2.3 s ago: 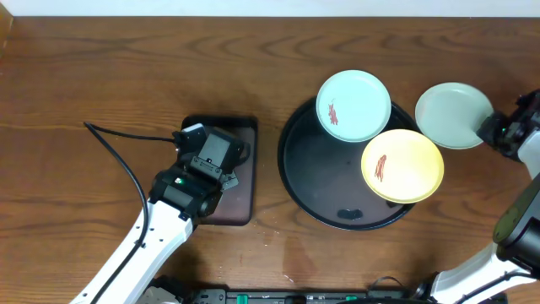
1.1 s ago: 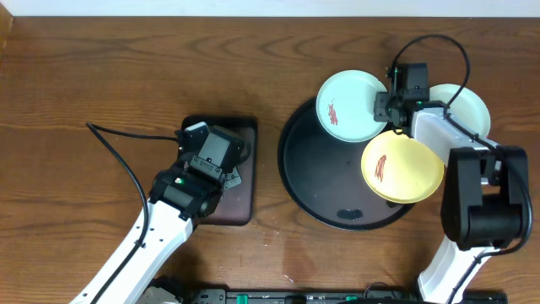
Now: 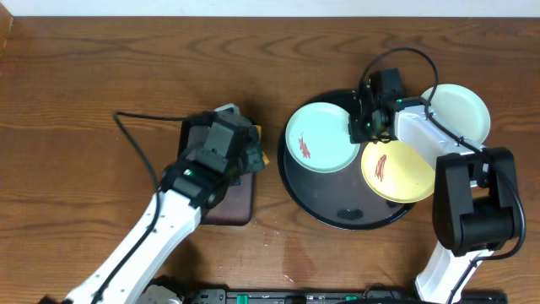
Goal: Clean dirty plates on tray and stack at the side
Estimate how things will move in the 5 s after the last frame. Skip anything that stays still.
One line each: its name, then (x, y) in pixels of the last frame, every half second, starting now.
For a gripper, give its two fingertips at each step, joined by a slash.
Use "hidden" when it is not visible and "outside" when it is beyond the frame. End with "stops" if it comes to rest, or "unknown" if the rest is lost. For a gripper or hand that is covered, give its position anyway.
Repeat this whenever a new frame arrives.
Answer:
light green plate: (323, 137) (327, 154) (328, 165) stops
green and orange sponge: (256, 147) (289, 146) (314, 155) (321, 165) hidden (309, 161) hidden hidden hidden hidden hidden
robot's left gripper: (249, 147)/(251, 146) (292, 142)/(294, 142) (320, 149)/(321, 149) (317, 157)/(318, 157) (324, 162)/(325, 161) (305, 164)/(306, 164) (299, 145)/(300, 144) (319, 162)/(320, 162) (299, 173)/(300, 173) (306, 150)/(308, 150) (320, 159)/(321, 158)
robot's right gripper: (357, 133)/(357, 133) (363, 157)/(363, 157) stops

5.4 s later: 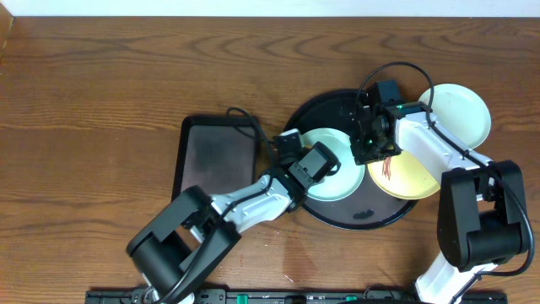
light green plate: (327, 165) (329, 156) (336, 136) (353, 103) (368, 91) (402, 88) (458, 104) (452, 111) stops
robot's left gripper: (299, 164)/(301, 164) (276, 150)/(278, 150) (205, 164)/(207, 164) (198, 166)/(199, 165) (198, 167)/(199, 166) (198, 167)/(199, 166) (198, 167)/(200, 166) (198, 167)/(200, 166) (201, 166)/(203, 165) stops
robot's right gripper: (361, 156)/(361, 156) (359, 158)/(359, 158) (379, 110)/(379, 110) (378, 78)/(378, 78) (382, 63)/(382, 63) (422, 65)/(422, 65) (514, 100)/(514, 100) (487, 110)/(500, 116) (455, 129)/(478, 144) (437, 180)/(458, 196) (433, 183)/(451, 197)

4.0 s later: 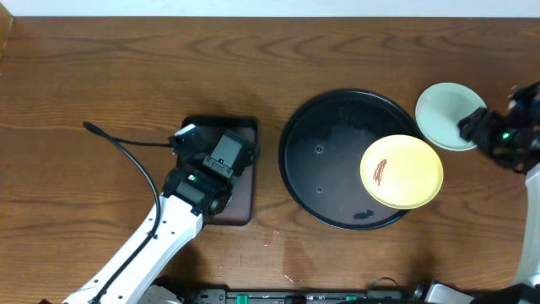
yellow plate: (402, 171) (402, 171) (402, 171) (397, 166) (386, 153) (363, 143) (339, 155) stops
green and orange sponge: hidden hidden hidden hidden hidden (222, 154) (281, 149) (333, 144) (334, 138) (322, 146) (316, 153)
robot's left gripper: (201, 166)/(203, 165) (204, 165)/(205, 164) (204, 165)/(206, 164) (204, 164)/(206, 163) (204, 164)/(206, 163) (217, 157)/(218, 156) (276, 145)/(278, 145) (335, 144)/(337, 143) (333, 137)/(334, 136) (322, 149)/(324, 149) (303, 145)/(304, 145)
robot's right gripper: (455, 129)/(478, 144) (437, 180)/(458, 196) (433, 183)/(451, 197) (435, 181)/(444, 188) (433, 179)/(433, 179) (398, 151)/(398, 151) (373, 158)/(373, 158) stops

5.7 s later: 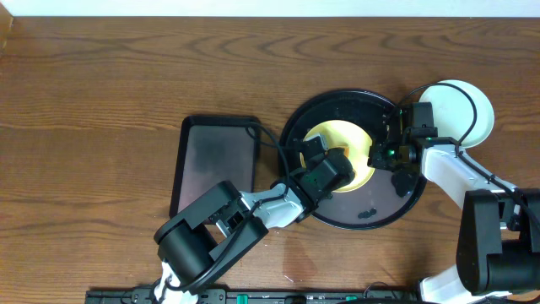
yellow plate: (338, 156) (338, 156) (338, 156) (338, 156) (337, 157) (339, 142) (349, 116) (364, 104) (369, 100) (379, 91) (373, 112)
green and orange sponge: (335, 160) (322, 163) (337, 133) (330, 147) (294, 150) hidden hidden (210, 171) stops
robot's left gripper: (339, 165)/(340, 164) (303, 161)/(305, 161) (334, 132)/(336, 132) (328, 150)/(330, 150) (274, 153)/(275, 153) (213, 151)/(214, 150) (204, 165)/(205, 164) stops
robot's right gripper: (371, 156)/(371, 156) (371, 156)/(371, 156) (371, 156)/(371, 156) (371, 156)/(371, 156) (371, 158)/(371, 158) (387, 121)/(387, 121) (392, 95)/(392, 95) (395, 87)/(395, 87) (401, 78)/(401, 78) (398, 73)/(398, 73) (402, 85)/(402, 85)

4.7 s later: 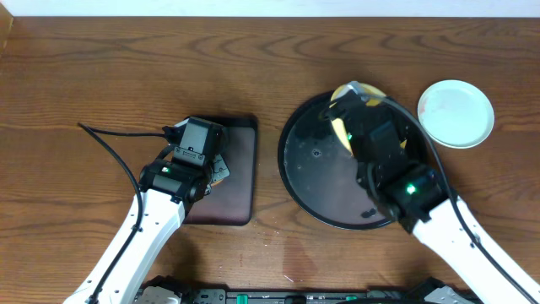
yellow plate: (369, 123) (377, 103) (431, 95) (444, 104) (455, 112) stops
robot's left gripper: (205, 165)/(206, 164) (205, 165)/(207, 164) (205, 165)/(207, 165) (205, 165)/(207, 165) (208, 162)/(210, 162) (197, 175)/(222, 167) (188, 158)/(217, 147) (172, 171)/(206, 158) stops
robot's right gripper: (388, 101)/(388, 101) (405, 90)/(405, 90) (480, 102)/(480, 102) (508, 125)/(511, 127) (458, 101)/(478, 124) (383, 99)/(409, 111) (370, 130)/(400, 130) (376, 181)/(420, 170) (380, 184)/(424, 177) (380, 183)/(427, 171) (380, 177)/(426, 164)

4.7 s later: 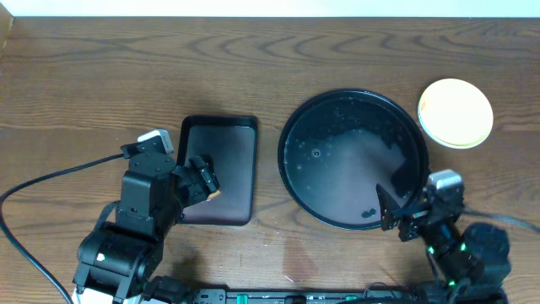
robot's left gripper: (173, 171)/(208, 157) (173, 171)/(208, 157) (173, 171)/(208, 157) (173, 171)/(208, 157) (172, 180)/(207, 167) (181, 164)/(217, 162) (157, 163)/(192, 161) (156, 176)/(191, 174) (150, 173)/(187, 172) stops
robot's right gripper: (378, 185)/(424, 171) (380, 176)/(426, 163) (396, 175)/(445, 170) (405, 173)/(454, 173) stops

